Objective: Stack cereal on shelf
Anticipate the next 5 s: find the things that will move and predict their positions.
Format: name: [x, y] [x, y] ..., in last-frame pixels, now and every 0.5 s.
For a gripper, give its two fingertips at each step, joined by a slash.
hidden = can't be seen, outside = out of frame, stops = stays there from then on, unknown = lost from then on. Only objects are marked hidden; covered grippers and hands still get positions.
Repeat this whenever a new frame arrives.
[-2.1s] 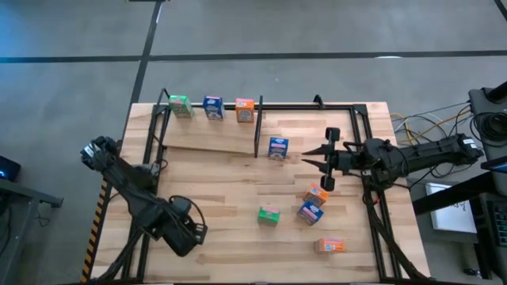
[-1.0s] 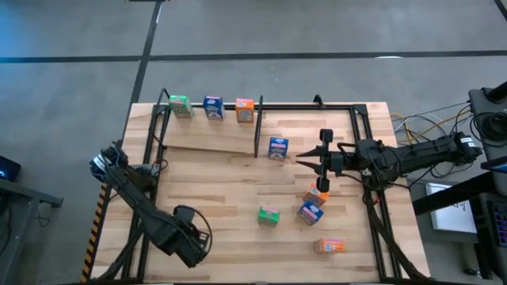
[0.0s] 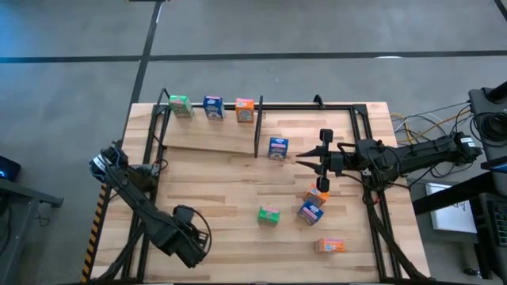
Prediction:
robot's left gripper: [176, 233]/[189, 237] [179, 235]/[188, 238] [191, 232]/[199, 238] [205, 190]/[209, 199] [212, 147]/[211, 157] [198, 119]/[197, 128] [189, 112]/[189, 121] [189, 118]/[188, 125] [187, 116]/[186, 125] [187, 111]/[186, 122] [208, 114]/[211, 124]
robot's right gripper: [295, 160]/[296, 157] [295, 160]/[296, 157] [295, 160]/[296, 157] [295, 161]/[295, 158] [296, 163]/[296, 159] [296, 165]/[296, 161] [296, 168]/[296, 165] [296, 172]/[296, 169] stops

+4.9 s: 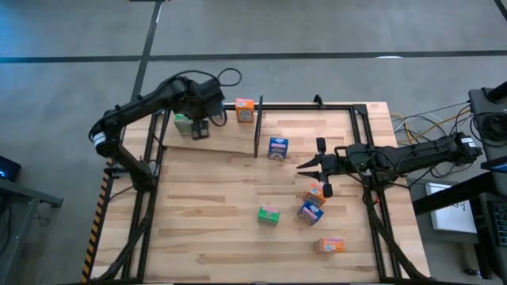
robot's left gripper: [201, 113]/[203, 123] [210, 124]/[213, 131] [201, 123]/[204, 128] [195, 123]/[198, 127] [196, 123]/[198, 127] [189, 122]/[192, 126] [188, 119]/[190, 124] [188, 119]/[190, 124] [187, 118]/[189, 122] [186, 118]/[188, 122] [199, 124]/[202, 129]

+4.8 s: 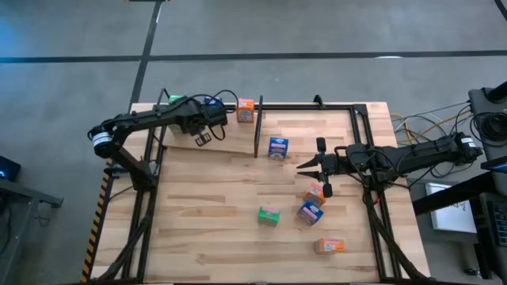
blue cereal box: [278, 148] [278, 148] [278, 148] [278, 148] [278, 148] [278, 148] [278, 148] [278, 148] [280, 148] [265, 138] [237, 134]
robot's left gripper: [190, 118]/[193, 123] [220, 133]/[222, 138] [239, 160]/[239, 166] [242, 164]/[242, 170] [240, 161]/[241, 167] [228, 154]/[229, 160] [210, 145]/[212, 151] [202, 143]/[203, 149] stops
robot's right gripper: [296, 172]/[296, 169] [296, 172]/[296, 169] [293, 166]/[293, 163] [292, 155]/[293, 153] [286, 152]/[288, 141] [277, 151]/[279, 137] [275, 150]/[277, 139] [275, 148]/[277, 141] [278, 147]/[279, 140] [266, 136]/[267, 128] [238, 133]/[240, 125]

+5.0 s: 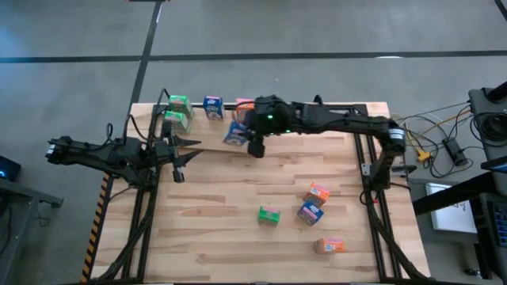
blue cereal box: [237, 134] [223, 127] [221, 124] [220, 127] [220, 129] [221, 130] [218, 129] [214, 127] stops
robot's left gripper: [202, 142]/[203, 149] [202, 142]/[203, 149] [202, 142]/[203, 149] [202, 142]/[203, 149] [202, 142]/[203, 149] [202, 142]/[203, 149] [202, 142]/[203, 149] [202, 142]/[203, 149] [202, 143]/[204, 149] [208, 145]/[209, 151] [212, 145]/[214, 152]
robot's right gripper: [238, 133]/[240, 125] [223, 128]/[224, 120] [222, 126]/[223, 119] [218, 130]/[220, 120] [220, 127]/[221, 116] [231, 134]/[231, 132] [229, 129]/[229, 129] [221, 122]/[221, 122] [222, 120]/[222, 120] [244, 132]/[244, 132] [272, 142]/[272, 142]

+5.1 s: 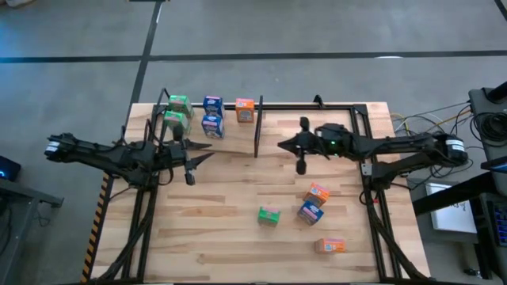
robot's left gripper: [212, 146]/[214, 152] [220, 143]/[222, 149] [216, 132]/[218, 138] [213, 117]/[218, 131] [216, 116]/[218, 129] [215, 116]/[216, 129] [216, 118]/[216, 130] [213, 115]/[213, 125] [212, 110]/[213, 120] [212, 109]/[213, 119] [215, 102]/[217, 110]
robot's right gripper: [277, 144]/[277, 144] [291, 148]/[291, 148] [301, 148]/[301, 148] stops

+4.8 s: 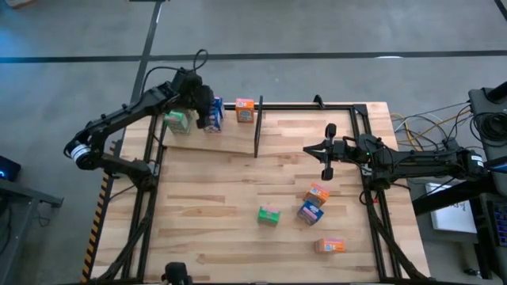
robot's left gripper: [214, 99]/[216, 109] [215, 105]/[216, 112] [217, 107]/[218, 115] [214, 106]/[216, 113] [211, 108]/[211, 118] [213, 110]/[212, 122] [213, 111]/[213, 121] [212, 108]/[213, 118] [201, 112]/[201, 112] [202, 113]/[202, 113] [204, 116]/[204, 116]

